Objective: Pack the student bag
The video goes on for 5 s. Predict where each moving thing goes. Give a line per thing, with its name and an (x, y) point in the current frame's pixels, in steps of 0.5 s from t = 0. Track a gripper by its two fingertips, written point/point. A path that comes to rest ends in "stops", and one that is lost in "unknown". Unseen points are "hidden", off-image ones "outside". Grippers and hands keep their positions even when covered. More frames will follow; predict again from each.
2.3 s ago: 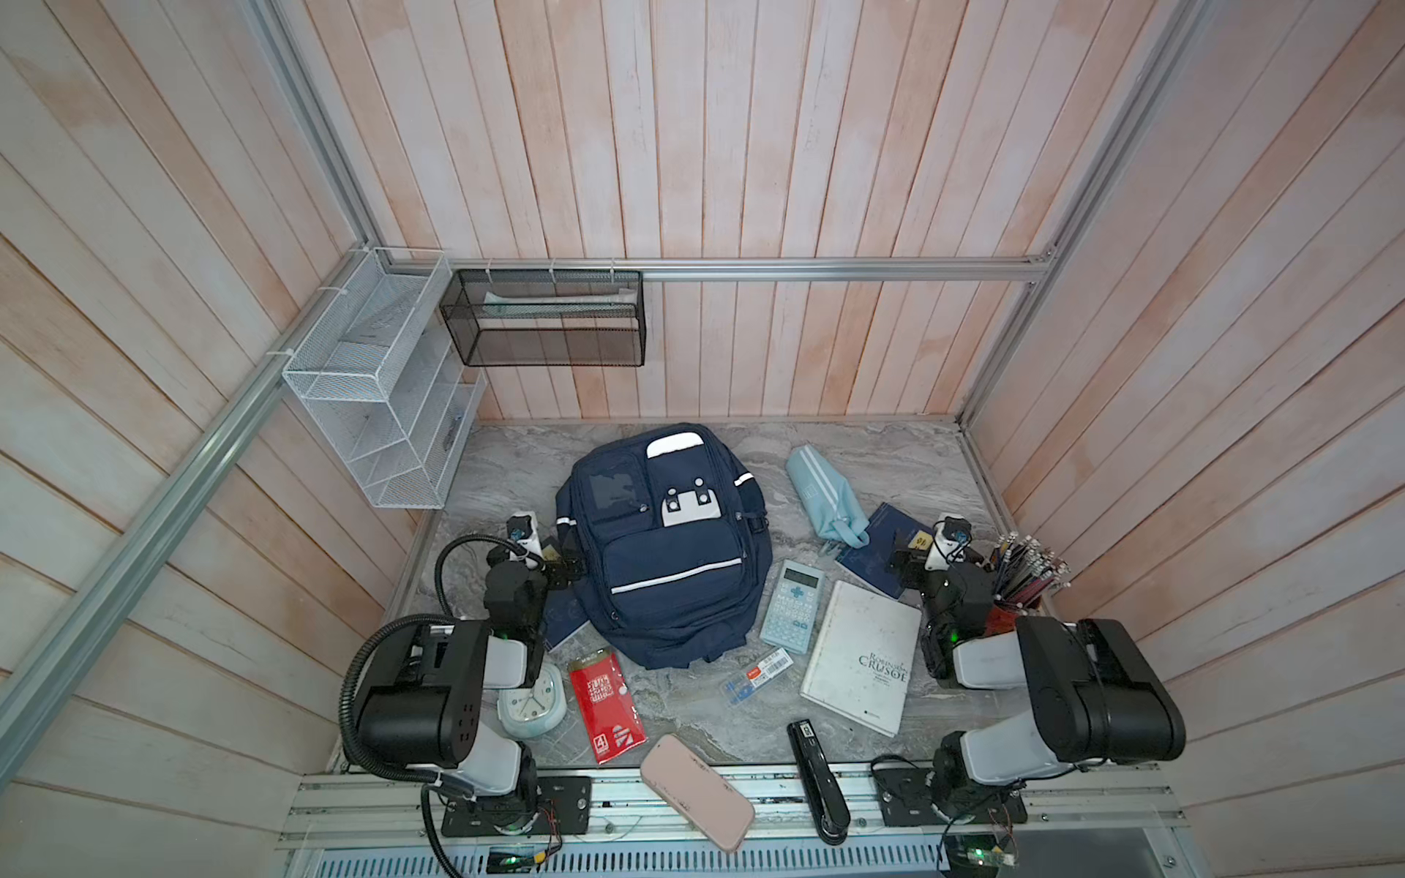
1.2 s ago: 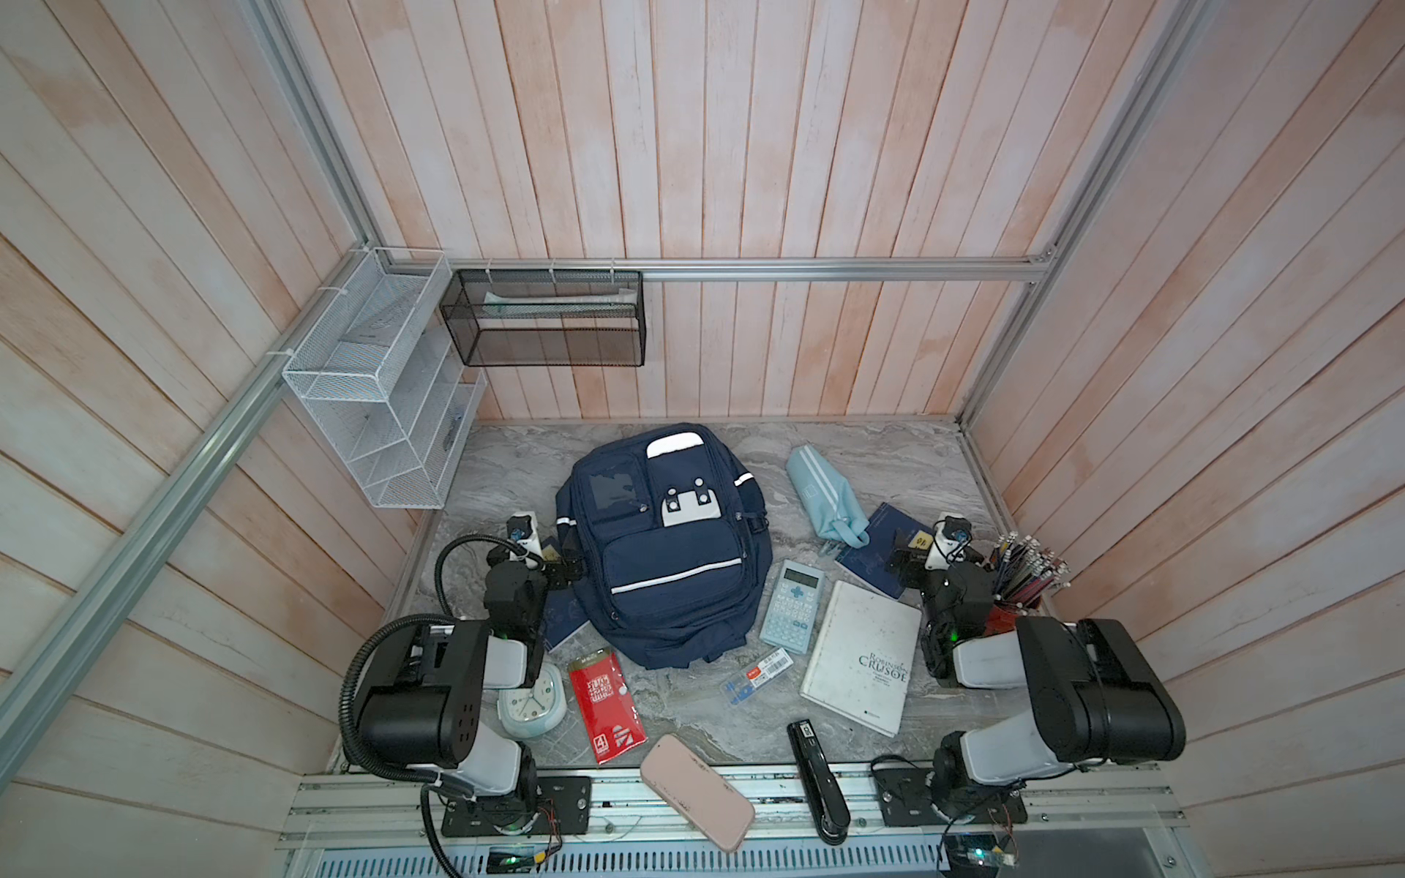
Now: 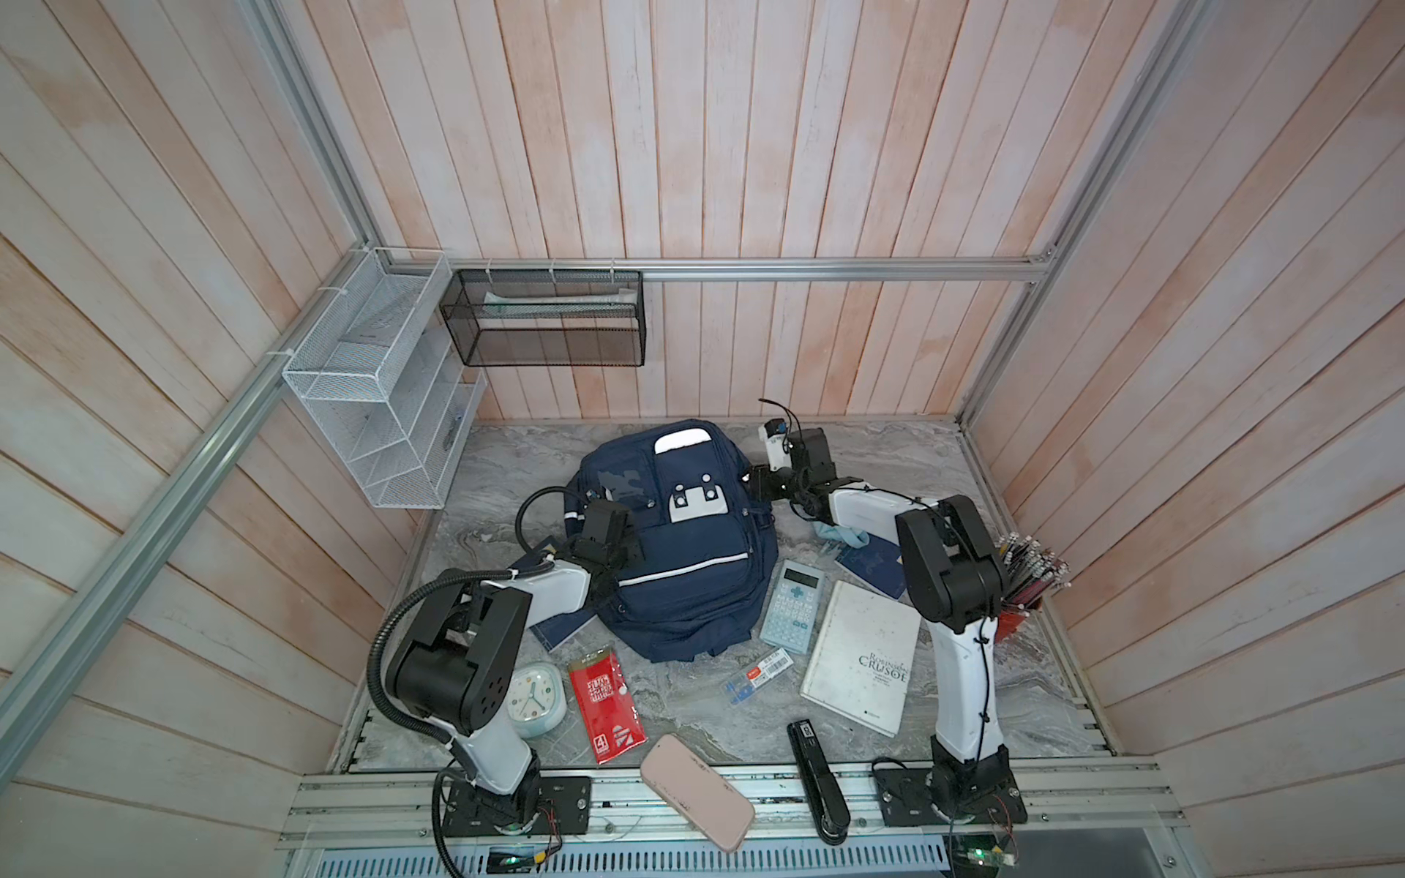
navy blue backpack: (670, 540) (678, 518) (643, 538) (656, 528) (670, 518) (666, 542) (663, 542) (663, 526) (668, 511) stops
dark blue notebook with yellow label: (547, 604) (547, 604) hidden hidden (487, 575) stops
robot's left gripper: (617, 542)/(636, 537) (637, 472)/(647, 470) (633, 451)/(656, 449) (601, 577)/(628, 570) (646, 504)/(655, 502) (637, 478)/(652, 476) (644, 555)/(647, 555) (659, 490)/(659, 490) (639, 442)/(660, 438) (627, 563)/(641, 560) (643, 618)/(651, 616)
robot's right gripper: (738, 477)/(759, 473) (758, 498)/(759, 498) (750, 489)/(777, 482) (718, 483)/(733, 482) (761, 486)/(763, 486) (766, 499)/(787, 493) (739, 552)/(753, 544) (733, 547)/(749, 535) (723, 568)/(735, 536) (718, 565)/(718, 564) (715, 578)/(722, 550)

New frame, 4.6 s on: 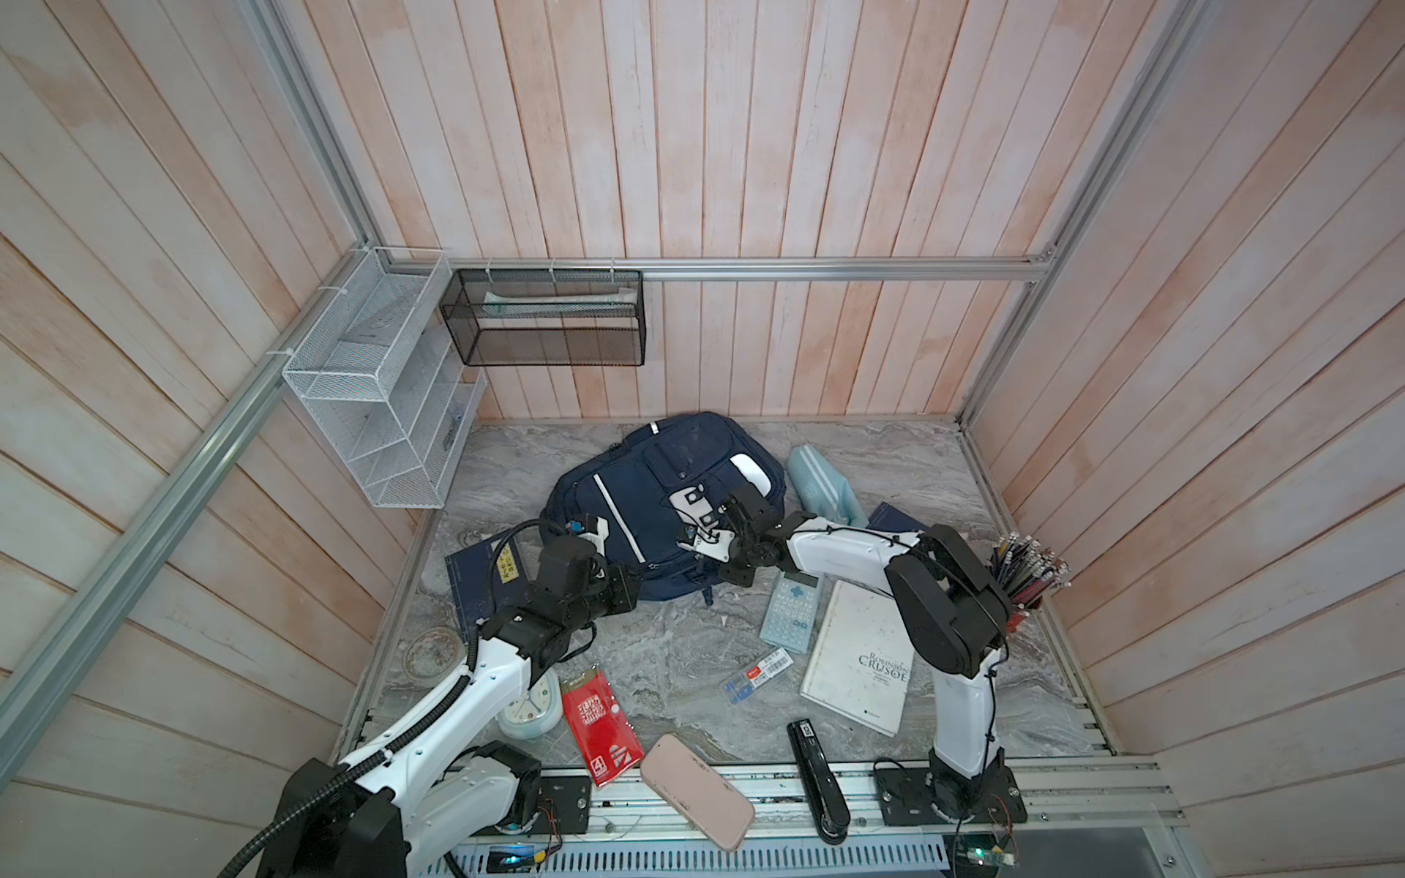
robot's left gripper: (630, 577)/(643, 575) (645, 616)/(651, 615) (665, 606)/(666, 606) (693, 592)/(698, 592) (696, 576)/(702, 576) (691, 573)/(691, 573) (679, 591)/(686, 592) (675, 571)/(691, 573) (682, 562)/(690, 563) (677, 565)/(678, 566) (649, 579)/(650, 579)

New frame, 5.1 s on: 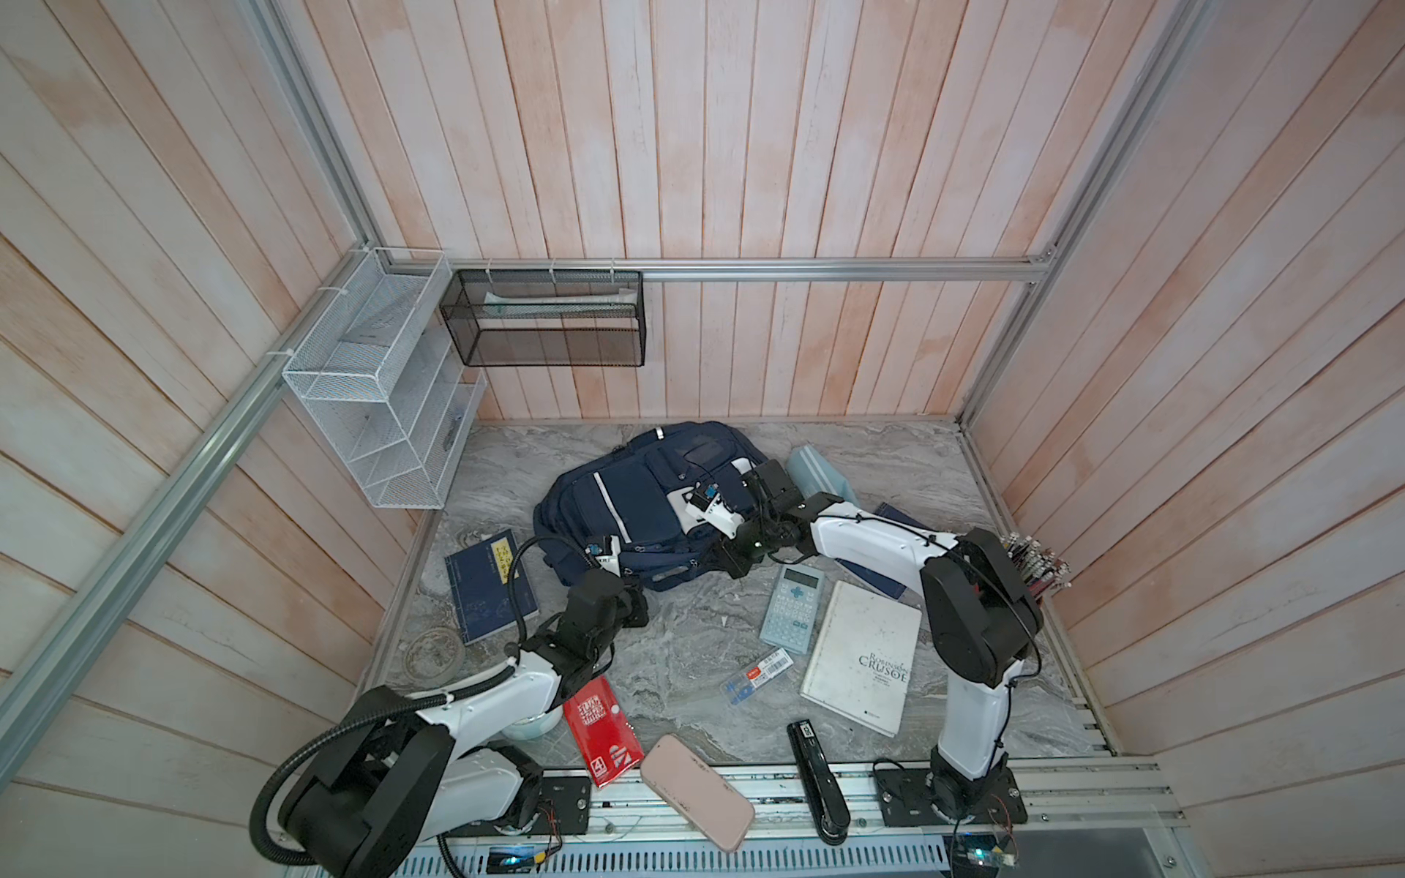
navy blue backpack: (654, 505) (663, 509) (665, 509) (665, 511) (667, 512) (674, 517) stops
robot's left gripper: (636, 579)/(637, 579) (640, 596)/(641, 596) (653, 599)/(654, 599) (654, 600)/(655, 600) (640, 594)/(641, 594) (614, 578)/(614, 578) (663, 606)/(664, 606) (660, 604)/(662, 604) (647, 597)/(649, 597) (650, 593)/(651, 593) (618, 578)/(619, 578)
robot's right gripper: (702, 560)/(702, 559) (718, 568)/(742, 530) (662, 571)/(669, 551) (664, 599)/(672, 565) (663, 584)/(663, 583) (703, 568)/(703, 567) (691, 594)/(704, 552) (667, 584)/(667, 584) (691, 581)/(692, 578) (658, 586)/(658, 586) (686, 586)/(686, 585)

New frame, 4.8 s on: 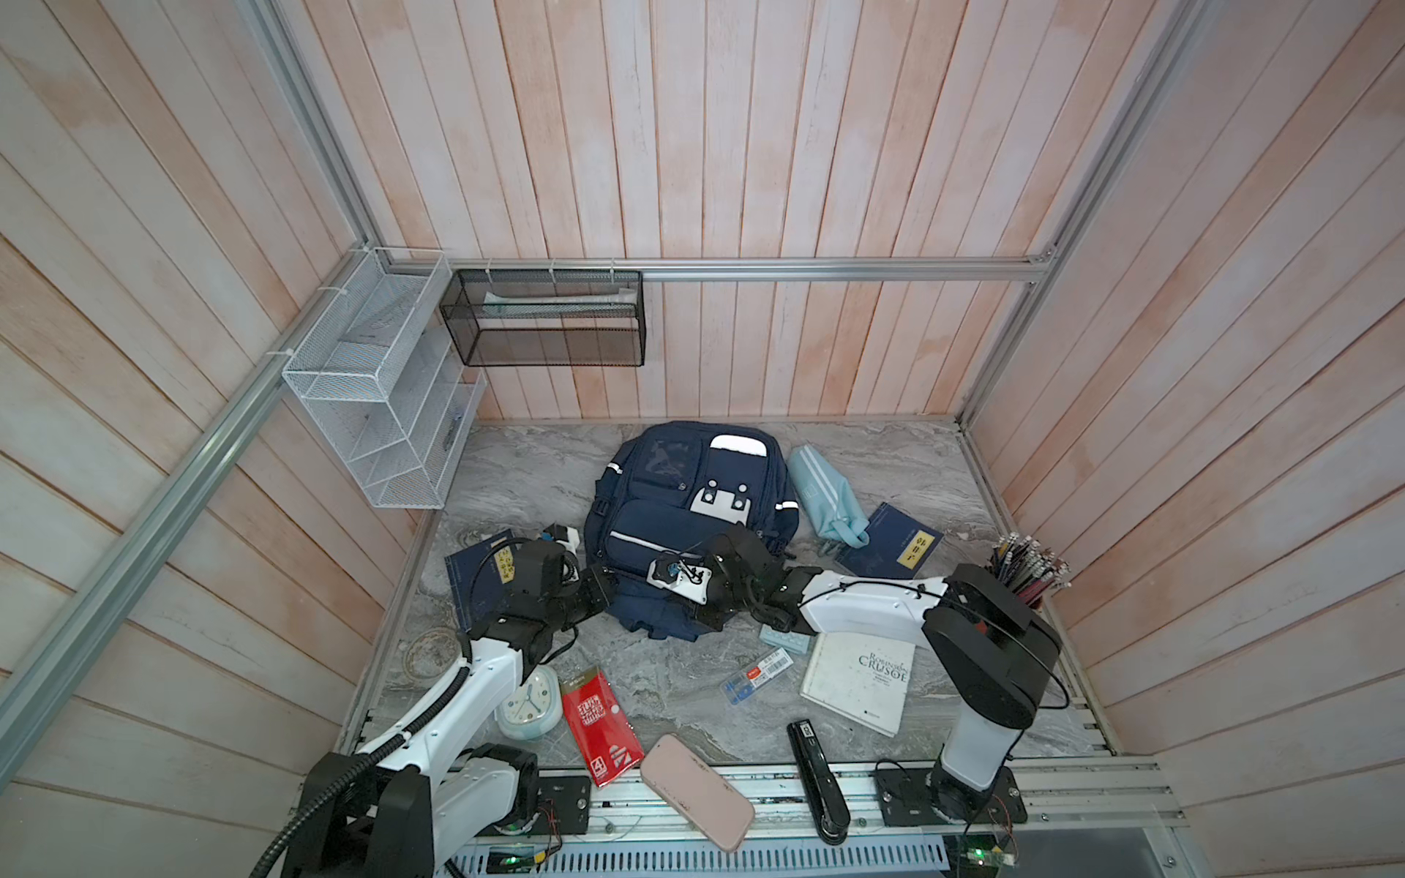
navy blue backpack: (689, 522) (672, 515) (654, 507) (656, 505) (670, 505) (678, 504) stops
robot's left gripper: (613, 580)/(614, 579) (637, 592)/(638, 591) (666, 595)/(667, 595) (639, 587)/(640, 587) (603, 550)/(604, 549) (600, 553)/(601, 553) (570, 536)/(591, 523) (673, 555)/(711, 550) (731, 541)/(758, 551) (810, 558)/(835, 568) (827, 616)/(840, 620)
robot's right gripper: (669, 598)/(670, 597) (704, 580)/(712, 558) (668, 605)/(675, 575) (686, 592)/(686, 589) (725, 571)/(726, 569) (734, 582)/(735, 579) (717, 592)/(723, 572) (754, 539)/(800, 519) (807, 575)/(848, 578) (864, 613)/(912, 641) (885, 618)/(922, 646)

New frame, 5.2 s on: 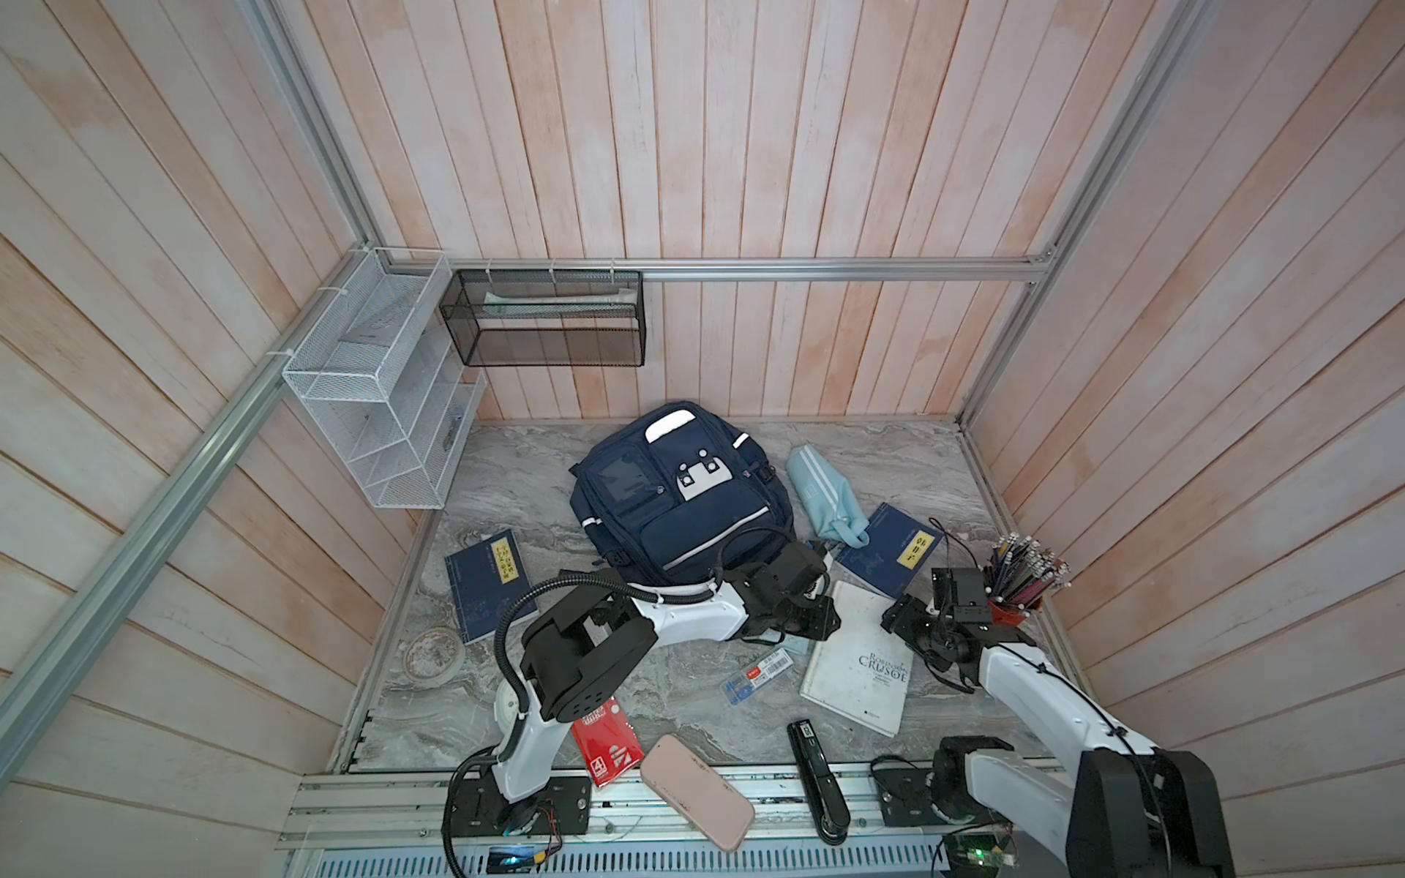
white Robinson Crusoe book: (861, 656) (861, 656) (859, 656) (857, 656) (873, 657) (902, 658) (902, 658) (898, 658) (882, 658) (883, 649) (883, 644)
robot's left gripper: (829, 623)/(841, 625) (832, 617)/(851, 623) (825, 616)/(847, 622) (818, 622)/(844, 628) (825, 627)/(849, 631) (860, 635)/(883, 635) (843, 634)/(870, 636) (843, 636)/(872, 639) (834, 633)/(867, 637) (838, 623)/(864, 618) (845, 617)/(868, 609)
robot's right gripper: (887, 616)/(919, 641) (882, 614)/(913, 636) (881, 612)/(910, 634) (887, 618)/(905, 632) (900, 618)/(910, 625) (898, 615)/(898, 616) (886, 603)/(916, 624) (900, 604)/(939, 632) (894, 609)/(919, 628) (902, 607)/(918, 620) (906, 603)/(919, 614)

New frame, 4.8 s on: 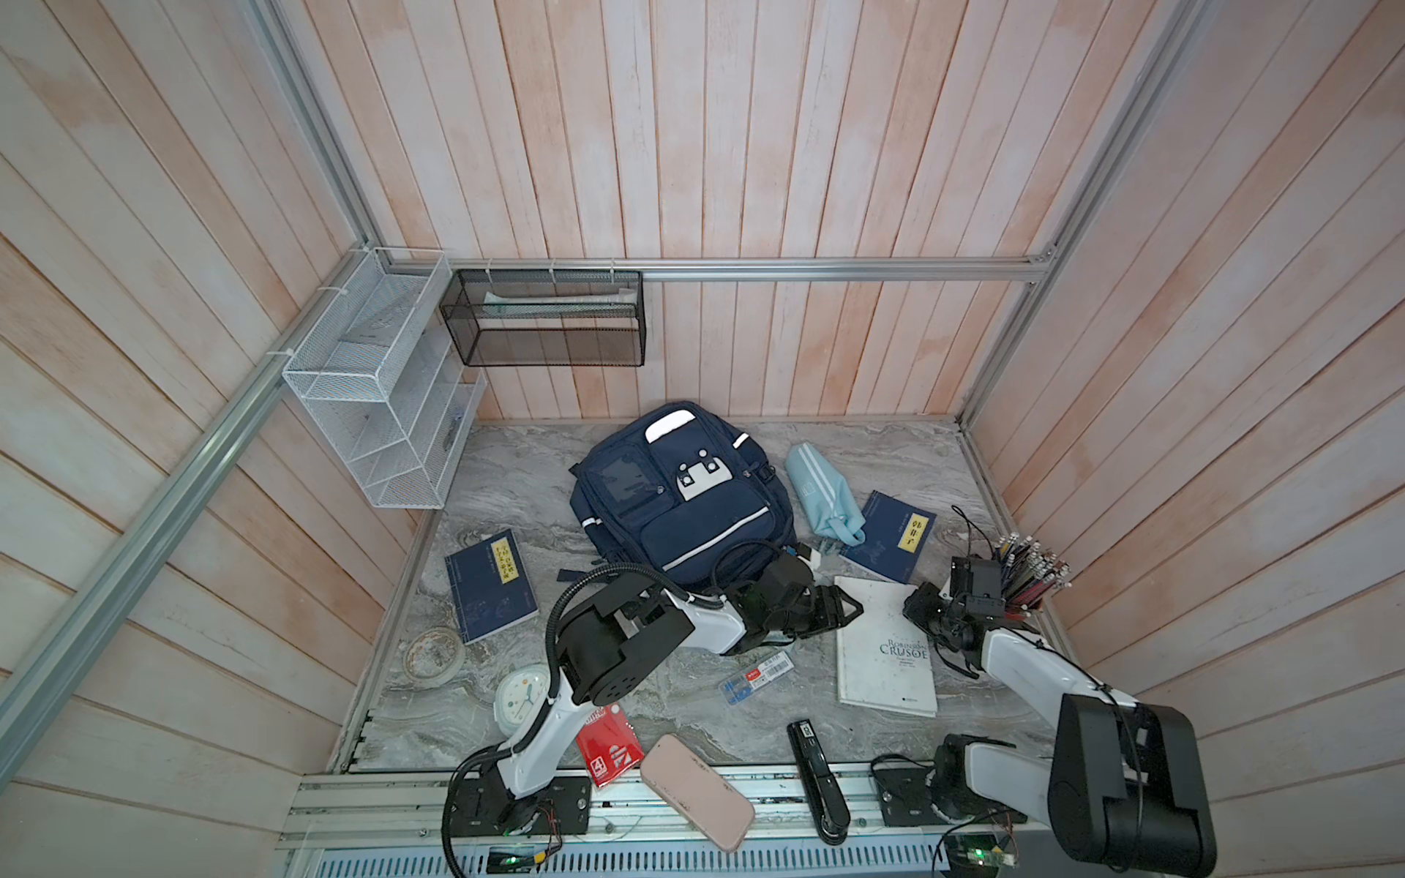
white Robinson Crusoe book: (885, 645) (881, 642) (856, 611) (844, 583) (845, 580) (852, 582) (857, 584) (833, 586) (775, 561) (735, 529) hidden
robot's left gripper: (842, 619)/(865, 611) (859, 625)/(868, 622) (849, 602)/(854, 600) (835, 561)/(838, 559) (809, 557)/(824, 552) (735, 516)/(755, 520) (725, 539)/(751, 553) (733, 510)/(733, 510) (713, 474)/(714, 474) (720, 462)/(721, 462) (715, 462)/(716, 462)
robot's right gripper: (905, 605)/(920, 616) (896, 604)/(906, 612) (876, 578)/(902, 595) (861, 551)/(872, 554) (862, 551)/(864, 552) (885, 551)/(888, 553) (886, 553)/(890, 555) (871, 562)/(874, 565) (801, 535)/(804, 538) (731, 478)/(735, 481) (682, 466)/(691, 475)

